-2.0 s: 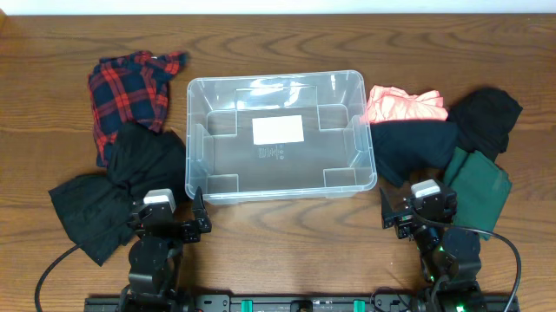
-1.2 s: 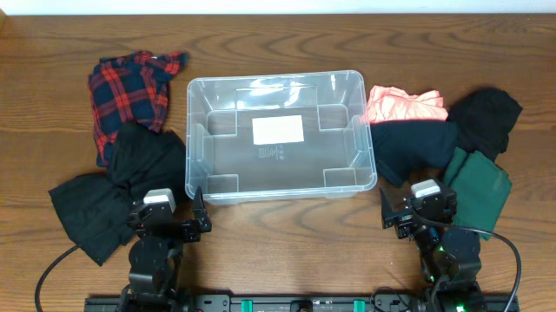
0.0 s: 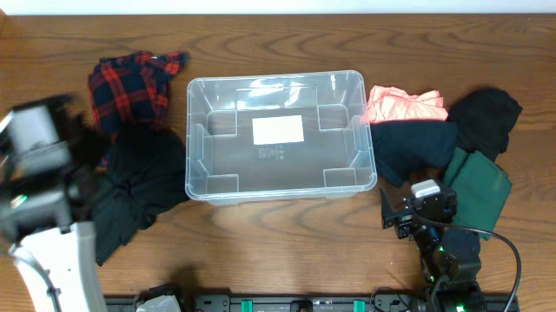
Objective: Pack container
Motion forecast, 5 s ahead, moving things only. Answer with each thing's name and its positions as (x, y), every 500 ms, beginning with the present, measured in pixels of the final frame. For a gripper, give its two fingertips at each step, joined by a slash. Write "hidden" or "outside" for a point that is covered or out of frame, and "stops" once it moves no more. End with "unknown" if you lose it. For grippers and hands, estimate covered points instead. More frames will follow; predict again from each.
clear plastic bin: (281, 136) (281, 136) (281, 136) (281, 136) (281, 136) (293, 133) stops
large black bow-shaped garment: (122, 191) (122, 191) (122, 191) (122, 191) (126, 190) (144, 192) (144, 192) (144, 192) (141, 191) (134, 189) (86, 83)
robot's left gripper: (49, 186)/(81, 138) (25, 268)/(37, 213) (52, 255)/(65, 213) (51, 235)/(69, 200) (70, 213)/(90, 189) (95, 222)/(109, 195) (83, 235)/(102, 205) (82, 236)/(103, 204) (99, 229)/(112, 209) (102, 216)/(102, 215) (20, 80)/(21, 79)

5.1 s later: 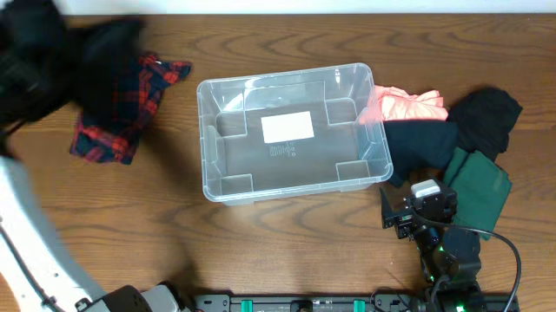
clear plastic bin: (293, 133) (293, 133) (293, 133) (293, 133) (293, 133) (294, 133) (295, 133) (295, 133) (295, 133) (286, 128) (278, 125)
large black bow-shaped garment: (74, 56) (233, 43) (280, 77) (299, 103) (308, 118) (304, 129) (296, 140) (294, 144) (294, 144) (286, 137) (279, 133)
robot's left gripper: (49, 49)/(51, 48) (206, 17)/(208, 16) (257, 54)/(259, 54) (271, 71)/(273, 70) (286, 90)/(287, 89) (269, 122)/(274, 116) (195, 118)/(225, 97) (185, 114)/(210, 103) (203, 115)/(213, 112) (196, 87)/(204, 86) (169, 80)/(205, 72)

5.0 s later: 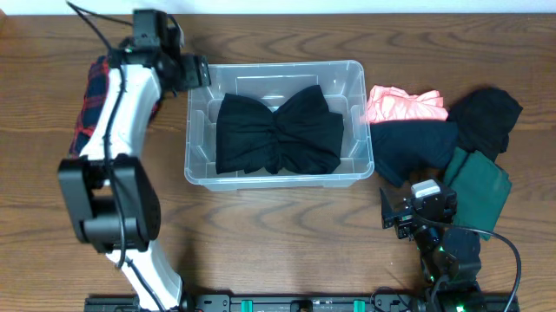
red and navy plaid shirt: (121, 104) (121, 104) (122, 104) (131, 104) (142, 104) (142, 104) (143, 103) (146, 102) (140, 90) (145, 59) (185, 84)
robot's left gripper: (169, 80)/(205, 72) (47, 94)/(81, 67) (72, 118)/(96, 94) (111, 135)/(131, 114) (115, 138)/(133, 115) (88, 124)/(110, 99) (111, 129)/(129, 106) (129, 118)/(132, 115) (102, 82)/(104, 80) (189, 37)/(192, 37) (228, 113)/(231, 112)

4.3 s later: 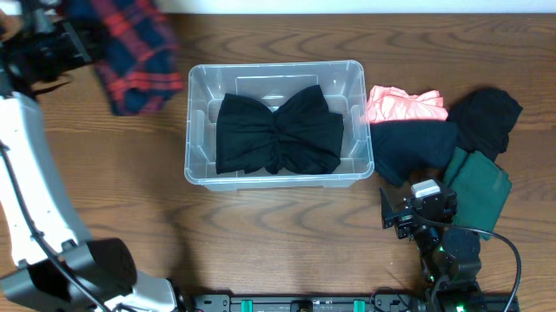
clear plastic bin: (278, 125) (275, 125) (271, 125) (268, 126) (267, 126) (267, 126) (266, 127) (266, 128) (261, 127) (236, 119) (230, 117)
large black bow-shaped garment: (279, 133) (277, 134) (275, 134) (273, 134) (271, 134) (271, 136) (270, 138) (270, 139) (265, 137) (247, 128) (242, 126)
red and navy plaid shirt: (129, 49) (169, 74) (209, 99) (240, 120) (235, 120) (234, 127) (233, 133) (232, 135) (226, 128) (205, 115) (201, 113)
robot's left gripper: (119, 28)/(122, 27) (227, 89)/(230, 88) (223, 137)/(226, 135) (205, 123)/(226, 112) (192, 86)/(219, 79) (241, 103)/(262, 107) (228, 90)/(255, 96) (215, 132)/(246, 137) (215, 171)/(242, 174) (180, 142)/(215, 143) (137, 75)/(187, 71)

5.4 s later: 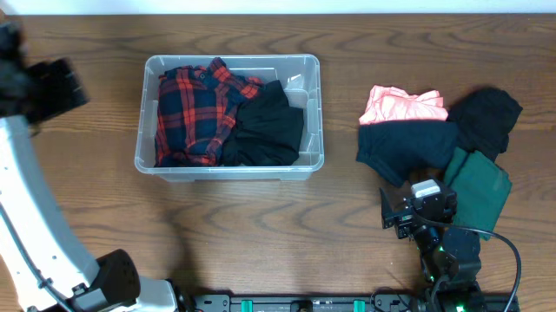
folded green garment: (474, 192) (474, 192) (474, 192) (474, 192) (474, 192) (474, 192) (474, 192) (474, 192) (472, 192) (468, 177) (459, 119)
robot's left gripper: (9, 120)/(69, 94) outside/(20, 119) stops
robot's right gripper: (381, 188)/(426, 175) (381, 188)/(426, 175) (381, 188)/(426, 175) (382, 176)/(429, 165) (383, 160)/(428, 153) (415, 98)/(458, 109) (518, 148)/(549, 183) (495, 183)/(516, 214) (485, 184)/(494, 202) (483, 192)/(483, 192) (468, 87)/(468, 87)

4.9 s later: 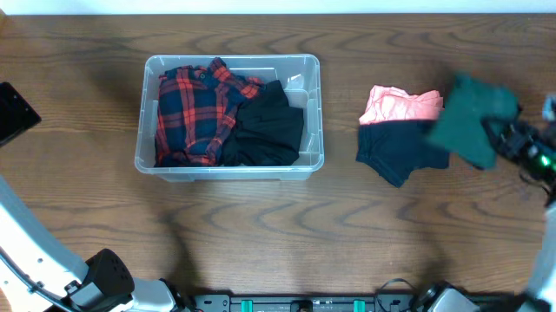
folded green garment: (473, 120) (406, 115) (339, 109) (273, 103) (275, 99) (278, 95) stops
small folded black garment: (484, 126) (484, 126) (484, 126) (484, 126) (484, 126) (484, 126) (484, 126) (484, 126) (484, 126) (484, 126) (455, 63)
robot's right gripper: (485, 116)/(486, 116) (347, 55)/(348, 55) (302, 80)/(303, 80) (280, 96)/(281, 96) (285, 84)/(286, 83) (279, 74)/(299, 69) (363, 49)/(390, 53) (542, 97)/outside (491, 137)/(511, 166) (476, 136)/(483, 146) (486, 97)/(487, 99)

